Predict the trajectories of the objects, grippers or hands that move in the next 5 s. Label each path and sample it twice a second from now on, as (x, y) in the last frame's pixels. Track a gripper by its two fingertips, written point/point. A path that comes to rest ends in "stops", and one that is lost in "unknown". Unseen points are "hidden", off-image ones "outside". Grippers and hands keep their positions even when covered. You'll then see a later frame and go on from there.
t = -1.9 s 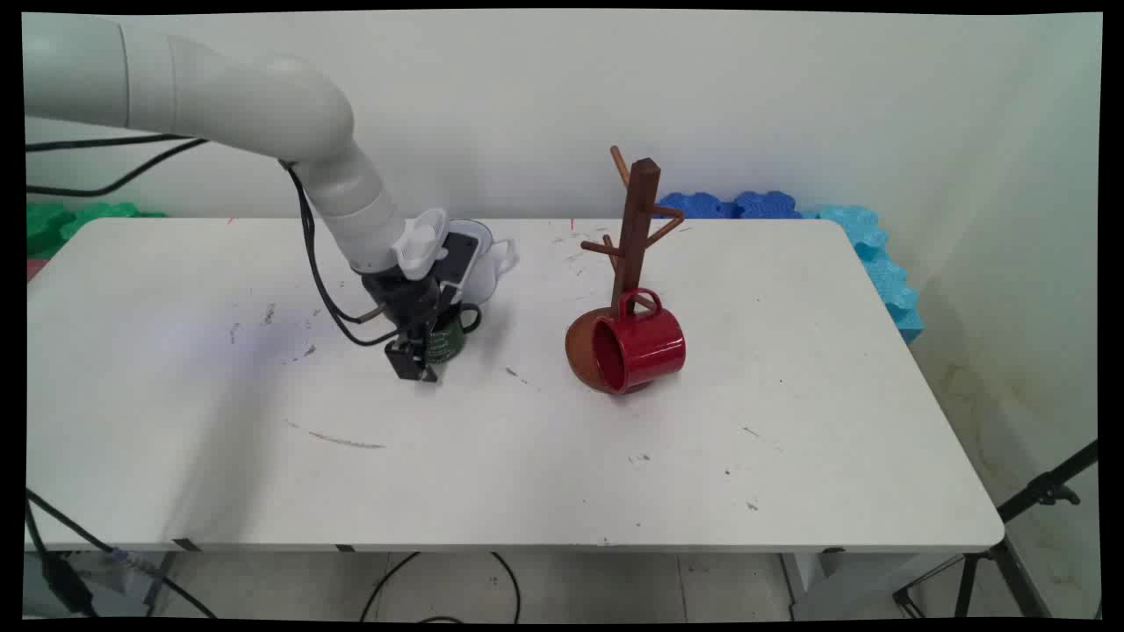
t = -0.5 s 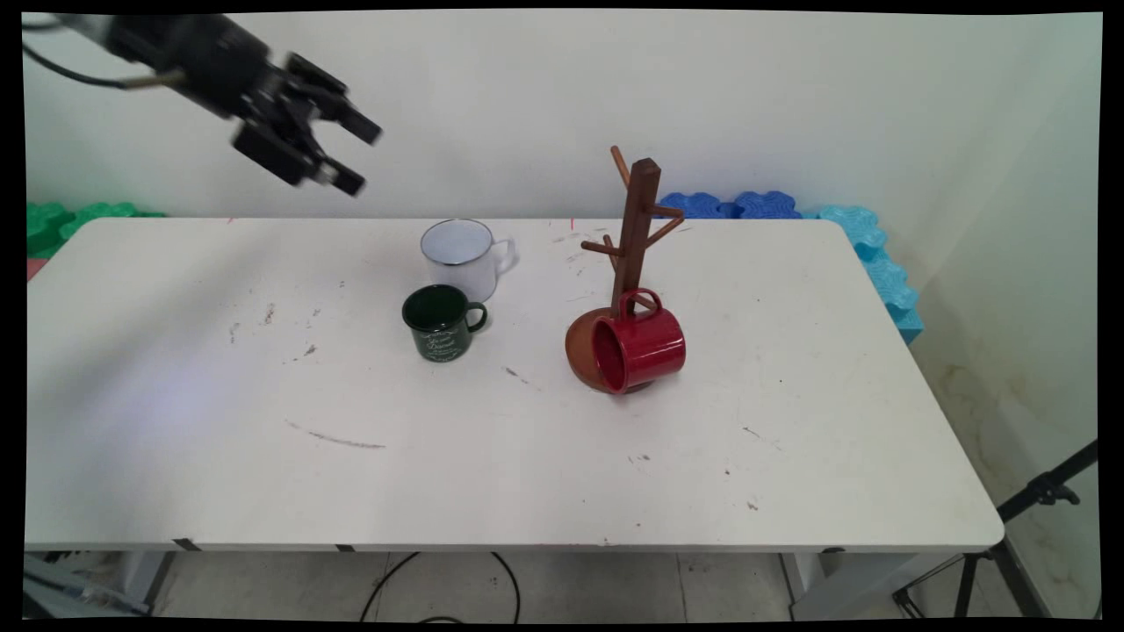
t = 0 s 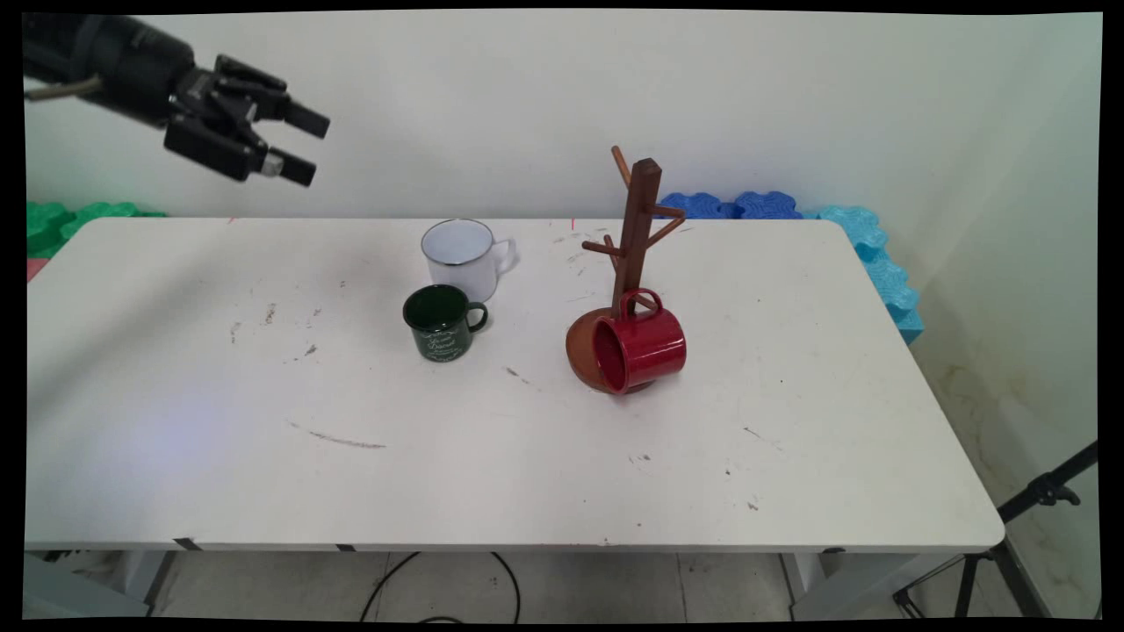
black robot gripper: (311, 176)/(325, 128) (317, 222)/(330, 173) (329, 237)/(337, 188) (345, 234)/(348, 189) (382, 225)/(377, 182) (471, 229)/(454, 189) (538, 257)/(513, 219) (571, 315)/(537, 278) (600, 350)/(561, 316) (627, 376)/(586, 343) (652, 382)/(610, 354)

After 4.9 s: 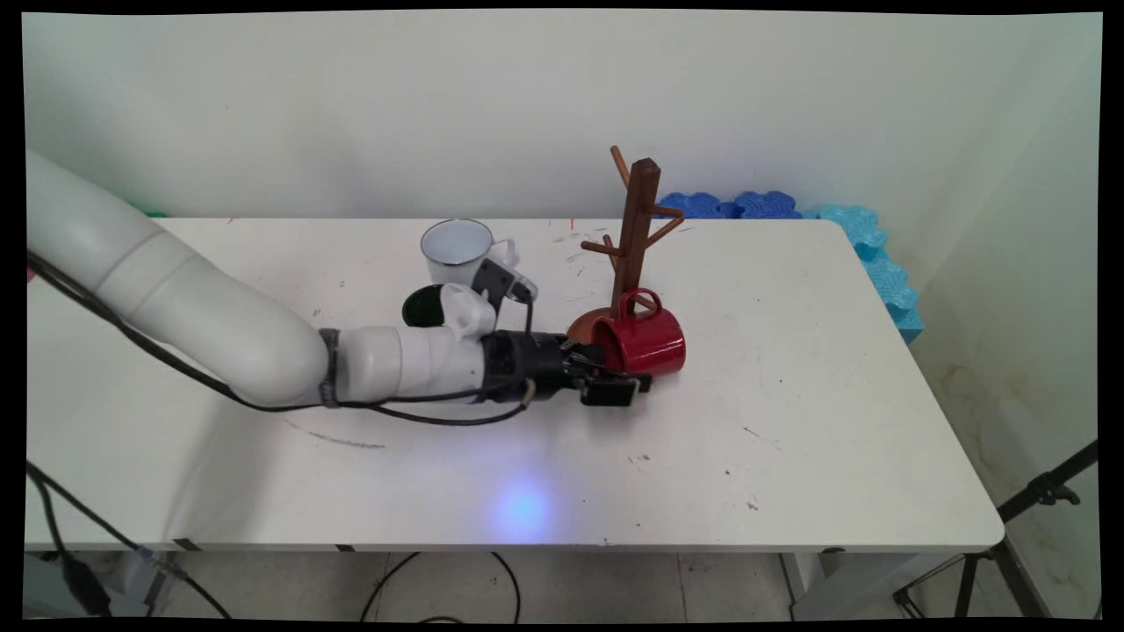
red mug: (639, 346) (639, 346) (638, 344) (638, 342) (643, 342) (653, 341) (651, 345) (620, 326) (582, 301) (544, 276) (505, 258)
black robot gripper: (650, 383)/(608, 355) (669, 379)/(627, 351) (673, 370)/(650, 354) (669, 365)/(660, 358) (674, 367)/(665, 360) (683, 371)/(674, 363) (679, 380)/(670, 371) (646, 365)/(639, 355) (604, 343)/(598, 332) (560, 319)/(555, 308) (515, 301)/(511, 291)

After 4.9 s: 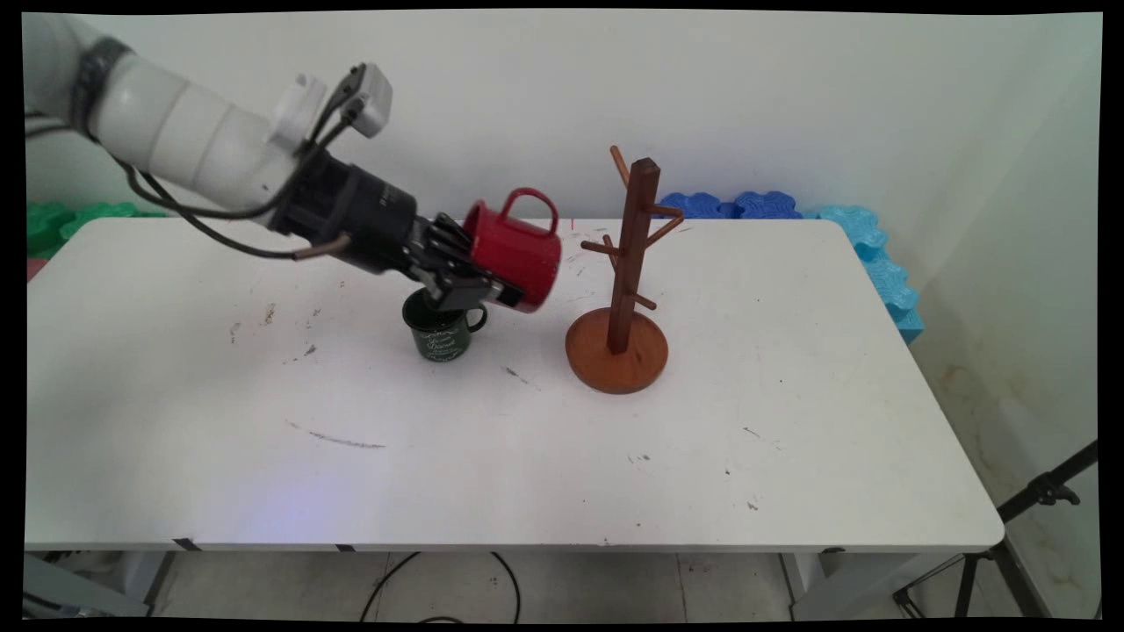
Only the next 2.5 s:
red mug: (511, 255) (466, 278) (420, 301) (396, 324) (413, 347) (431, 370)
black robot gripper: (522, 298)/(518, 288) (469, 321)/(467, 309) (416, 343)/(415, 330) (388, 365)/(388, 351) (410, 385)/(410, 372) (432, 405)/(431, 392)

